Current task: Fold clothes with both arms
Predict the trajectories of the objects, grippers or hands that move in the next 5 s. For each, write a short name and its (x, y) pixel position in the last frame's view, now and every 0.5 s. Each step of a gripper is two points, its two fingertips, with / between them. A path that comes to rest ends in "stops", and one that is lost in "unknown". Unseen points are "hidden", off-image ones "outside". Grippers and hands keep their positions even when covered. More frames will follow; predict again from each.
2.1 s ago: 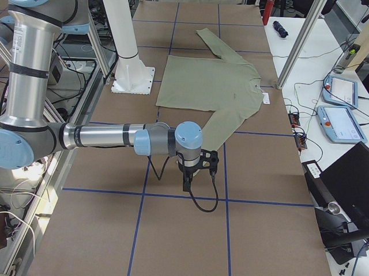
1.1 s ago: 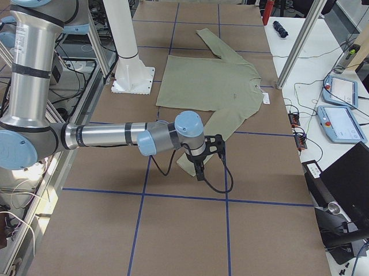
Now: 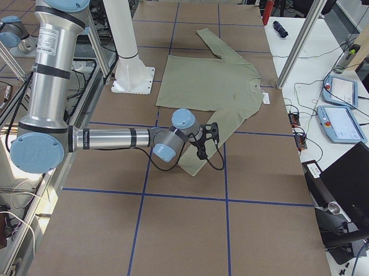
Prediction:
robot's right gripper: (205, 139)/(206, 155) (201, 159)/(202, 173) (197, 161)/(198, 176) (195, 164)/(196, 177) (194, 165)/(195, 177) (195, 166)/(195, 174) (195, 167)/(195, 169) (196, 160)/(196, 161) (203, 136)/(203, 136) (219, 104)/(219, 104) (230, 59)/(230, 59)

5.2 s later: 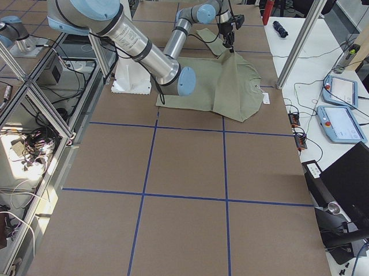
robot's left gripper: outside outside outside outside outside (216, 7)/(211, 12) (206, 21)/(201, 26) (203, 27)/(197, 32) (201, 30)/(196, 35) stops
robot's right gripper: (233, 50)/(233, 50) (231, 50)/(231, 50) (229, 50)/(229, 50) (231, 45)/(229, 50) (236, 44)/(233, 52) (236, 57)/(236, 67) (228, 84)/(232, 95) (221, 99)/(227, 112) stops

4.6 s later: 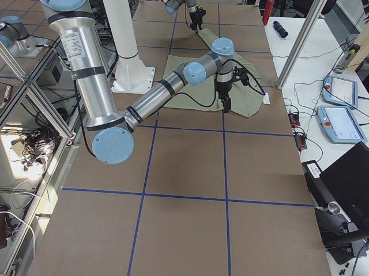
robot's left gripper: (200, 31)/(197, 35) (199, 32)/(197, 34) (200, 32)/(200, 32) (218, 29)/(218, 29) (235, 32)/(235, 32) (244, 50)/(244, 50) (232, 69)/(232, 69) (223, 77)/(223, 78) (221, 73)/(216, 76) (222, 52)/(217, 58) (222, 33)/(216, 38)
robot's right gripper: (221, 99)/(226, 112) (221, 99)/(226, 112) (221, 99)/(226, 112) (218, 107)/(222, 121) (216, 113)/(220, 126) (217, 112)/(220, 126) (217, 111)/(221, 125) (218, 111)/(222, 124) (220, 106)/(224, 120) (223, 89)/(229, 101) (227, 81)/(231, 91)

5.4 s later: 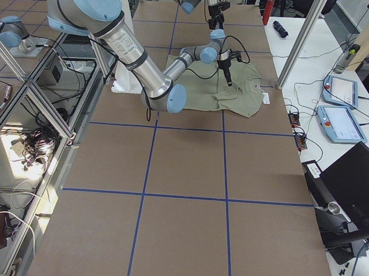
robot's right gripper: (228, 79)/(230, 86) (227, 83)/(228, 88) (227, 86)/(228, 91) (227, 87)/(228, 90) (227, 88)/(228, 90) (227, 89)/(227, 90) (227, 89)/(227, 89) (234, 94)/(234, 94) (238, 102)/(238, 102) (237, 103)/(239, 106) (230, 91)/(235, 100)

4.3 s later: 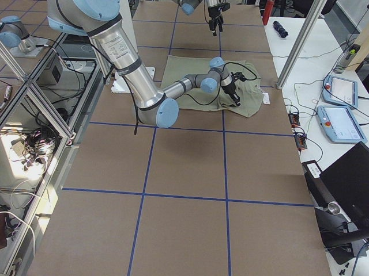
robot's left gripper: (221, 33)/(215, 37) (221, 33)/(215, 37) (215, 33)/(211, 36) (196, 37)/(194, 40) (176, 50)/(176, 52) (170, 56)/(170, 58) (170, 56)/(170, 59) (170, 58)/(170, 59) (170, 57)/(170, 57) stops
robot's right gripper: (238, 105)/(239, 105) (234, 96)/(238, 103) (216, 84)/(217, 95) (186, 82)/(182, 93) (169, 82)/(164, 93) (167, 82)/(163, 94) (167, 82)/(162, 94) (167, 82)/(162, 94) (166, 85)/(162, 97) (164, 92)/(158, 103) (164, 98)/(158, 108)

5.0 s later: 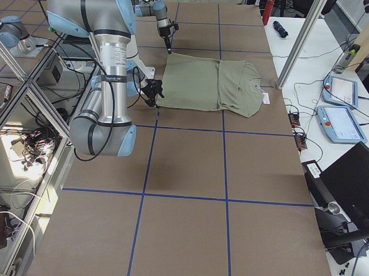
olive green long-sleeve shirt: (211, 85) (211, 85) (211, 85) (209, 84) (203, 81) (195, 77) (197, 78) (205, 81) (206, 83) (208, 85) (209, 85)
robot's left gripper: (170, 55)/(170, 55) (170, 55)/(170, 55) (170, 55)/(170, 55) (170, 54)/(170, 54) (162, 39)/(162, 39) (157, 21)/(157, 21) (178, 29)/(178, 29) (195, 28)/(195, 28) (209, 34)/(209, 34) (219, 45)/(219, 45) (225, 47)/(225, 47)
robot's right gripper: (163, 98)/(158, 108) (161, 99)/(156, 108) (160, 102)/(157, 107) (159, 102)/(159, 102) (152, 87)/(152, 87) (150, 76)/(150, 76) (176, 73)/(175, 74) (206, 79)/(206, 79) (213, 83)/(213, 83) (222, 89)/(222, 90) (234, 94)/(233, 94)

